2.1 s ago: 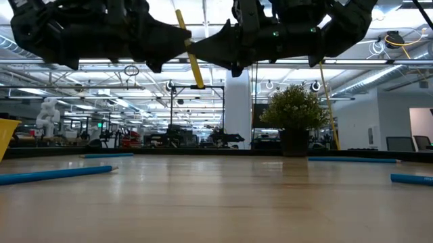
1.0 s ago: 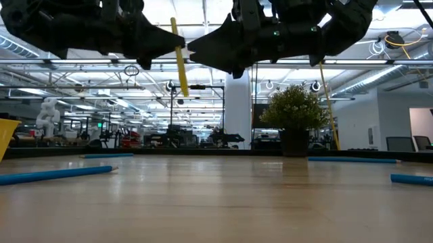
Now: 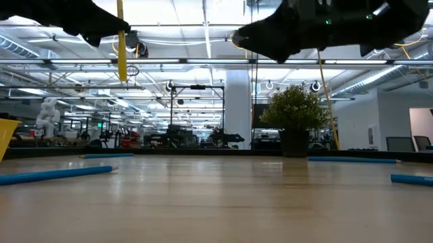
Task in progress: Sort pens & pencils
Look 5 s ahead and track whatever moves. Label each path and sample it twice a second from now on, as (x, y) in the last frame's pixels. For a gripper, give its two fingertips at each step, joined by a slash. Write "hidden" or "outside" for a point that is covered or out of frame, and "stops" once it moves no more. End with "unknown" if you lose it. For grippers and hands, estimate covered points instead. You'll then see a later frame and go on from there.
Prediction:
yellow pen: (121, 39) (121, 39) (81, 63) (19, 16) hidden hidden hidden hidden hidden hidden hidden
robot's left gripper: (129, 28)/(128, 27) (129, 28)/(128, 26) (99, 51)/(96, 49) outside outside (7, 55)/outside (114, 74)/(116, 74) (103, 126)/(109, 125) (84, 155)/(89, 155) (76, 159)/(82, 160) (74, 160)/(75, 161)

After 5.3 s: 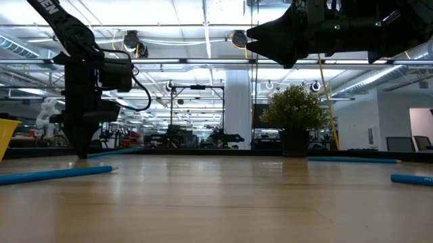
blue pencil: (112, 153) (127, 129) (142, 105) (165, 64) (189, 31) (204, 32) (205, 32) (205, 33) (214, 39) (242, 49) (270, 46)
robot's left gripper: (73, 161)/(73, 161) (80, 152)/(80, 152) (115, 125)/(115, 125) (162, 57)/(162, 57) (172, 70)/(172, 70) (186, 66)/(186, 66) (186, 67)/(186, 67) (185, 70)/(185, 70) (182, 74)/(180, 66) (155, 36)/(152, 23) (137, 30)/(130, 17)
robot's right gripper: (248, 35)/(248, 47) (248, 36)/(249, 47) (248, 36)/(249, 48) (249, 44)/(249, 54) (233, 33)/(234, 47) (208, 27)/(210, 44) (211, 15)/(211, 31) (211, 24)/(211, 24) (210, 33)/(210, 34) (251, 42)/(251, 42) (262, 46)/(262, 46)

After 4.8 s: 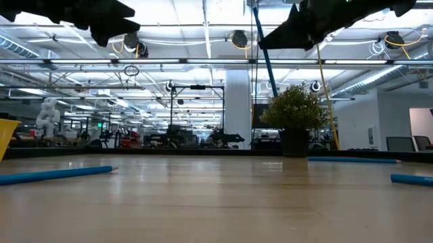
blue pencil: (266, 53) (277, 35) (386, 20) hidden hidden hidden hidden hidden hidden hidden hidden
robot's left gripper: (140, 27)/(134, 14) (137, 32)/(131, 19) (137, 32)/(131, 19) (137, 32)/(132, 20) (137, 32)/(132, 20) stops
robot's right gripper: (262, 45)/(262, 45) (268, 16)/(268, 16) (404, 19)/(403, 19) outside outside (426, 49)/(410, 64) (318, 92)/(320, 93) (371, 130)/(374, 128) (407, 145)/(407, 142) (400, 151)/(401, 149) (410, 156)/(412, 155)

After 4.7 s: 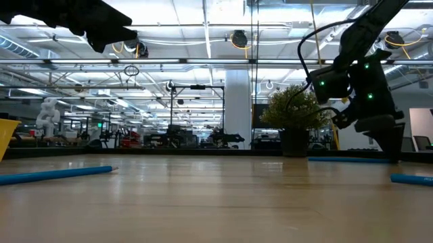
blue pencil: (354, 159) (354, 159) (354, 160) (337, 153) (262, 113) (216, 46) (210, 27) (234, 17) (283, 15) (382, 45) (411, 83)
robot's left gripper: (137, 35)/(131, 23) (136, 36)/(131, 24) (136, 36)/(131, 24) (136, 36)/(131, 24) (136, 36)/(131, 23) (139, 36)/(135, 23) (158, 39)/(155, 28) (165, 37)/(159, 25) (165, 45)/(159, 35) stops
robot's right gripper: (400, 151)/(402, 149) (411, 160)/(412, 159) (412, 161)/(412, 160) (384, 150)/(384, 150) (294, 113)/(294, 113) (247, 69)/(247, 69) (231, 54)/(231, 54) (232, 52)/(232, 52) (315, 31)/(315, 31) outside outside

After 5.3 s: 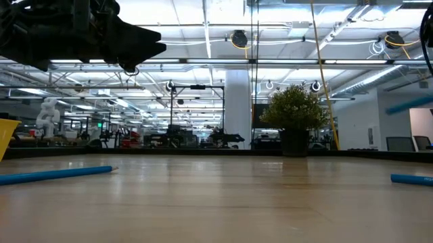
blue pencil: (413, 104) (421, 124) hidden hidden hidden hidden hidden (425, 111) stops
robot's left gripper: (165, 46)/(159, 36) (165, 46)/(159, 36) (165, 46)/(159, 36) (165, 46)/(159, 36) (165, 46)/(159, 36) (165, 47)/(159, 36) (165, 47)/(159, 36) (165, 47)/(159, 36) (165, 47)/(159, 36) (165, 46)/(159, 36) (147, 42)/(139, 30)
robot's right gripper: outside outside outside outside outside outside outside outside outside (374, 13)/(363, 28) (272, 38)/(271, 43)

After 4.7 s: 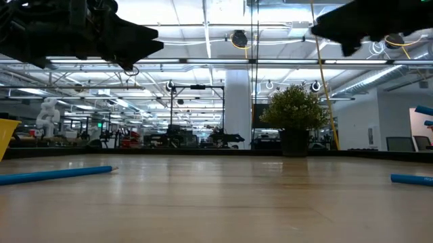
blue pencil: (55, 174) (55, 174) (55, 174) (55, 174) (55, 174) (55, 174) (55, 174) (54, 170) (53, 166) (100, 139) (190, 137)
robot's left gripper: (163, 44)/(157, 33) (138, 36)/(130, 24) (140, 39)/(132, 27) (143, 46)/(136, 34) (138, 102)/(142, 89) (106, 143)/(112, 138) (117, 153)/(127, 150) (105, 173)/(111, 174) (111, 174)/(111, 174) (160, 114)/(160, 114) (185, 17)/(185, 17)
robot's right gripper: (315, 21)/(311, 29) (262, 27)/(262, 32) (259, 57)/(259, 62) (247, 37)/(246, 42) (247, 37)/(246, 43) (247, 39)/(246, 45) (247, 40)/(247, 45) (248, 40)/(247, 46) (248, 40)/(247, 46) (248, 42)/(247, 48) (250, 46)/(249, 51)

